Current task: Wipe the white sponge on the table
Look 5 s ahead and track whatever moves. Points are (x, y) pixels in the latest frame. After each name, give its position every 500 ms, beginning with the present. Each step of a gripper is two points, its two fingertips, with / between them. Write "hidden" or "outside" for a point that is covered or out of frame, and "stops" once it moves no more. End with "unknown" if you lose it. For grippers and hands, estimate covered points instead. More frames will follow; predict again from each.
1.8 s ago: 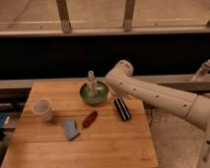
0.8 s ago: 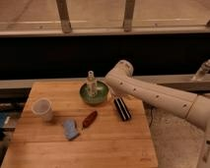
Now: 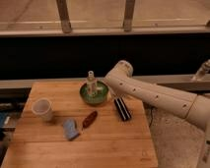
light blue sponge: (71, 129) (71, 129) (71, 129) (71, 129) (71, 129) (71, 129) (71, 129) (71, 129) (71, 130) (76, 127) (78, 121)
red-brown oblong tool: (90, 120) (90, 120) (90, 120) (90, 120) (90, 120) (90, 120) (90, 120) (90, 120) (90, 120) (90, 119) (93, 115)
robot's right gripper: (109, 99)/(128, 97) (96, 99)/(115, 96) (77, 105)/(96, 99) (73, 110)/(93, 101) (65, 114)/(83, 104) (59, 123)/(77, 111) (60, 129)/(77, 118) (61, 131)/(77, 121) (67, 129)/(72, 125) (74, 123)/(75, 122) (76, 118)/(77, 117)

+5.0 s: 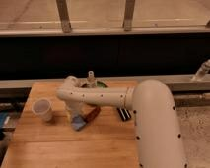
light blue sponge: (78, 121) (67, 122) (70, 130) (81, 130) (80, 125) (66, 122) (62, 131) (70, 126) (78, 120) (71, 122) (71, 131)
robot's right gripper: (76, 118)/(77, 117) (65, 118)/(66, 117) (66, 126)/(67, 125) (82, 125)/(83, 125) (80, 119)/(82, 118) (63, 115)/(65, 115) (59, 126)/(60, 125) (75, 126)/(77, 126) (76, 116)/(77, 116) (68, 117)/(69, 116) (68, 129)/(69, 128)

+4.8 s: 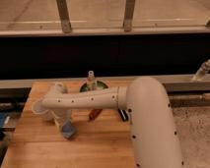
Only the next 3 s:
light blue sponge: (68, 129) (77, 134) (74, 127) (71, 123) (70, 127) (77, 123) (77, 119)
robot's right gripper: (65, 124)/(67, 124) (74, 130)/(75, 129) (78, 122)/(79, 121) (68, 119)/(69, 118) (65, 126)/(71, 121) (66, 123)/(81, 114) (67, 118)/(83, 110)

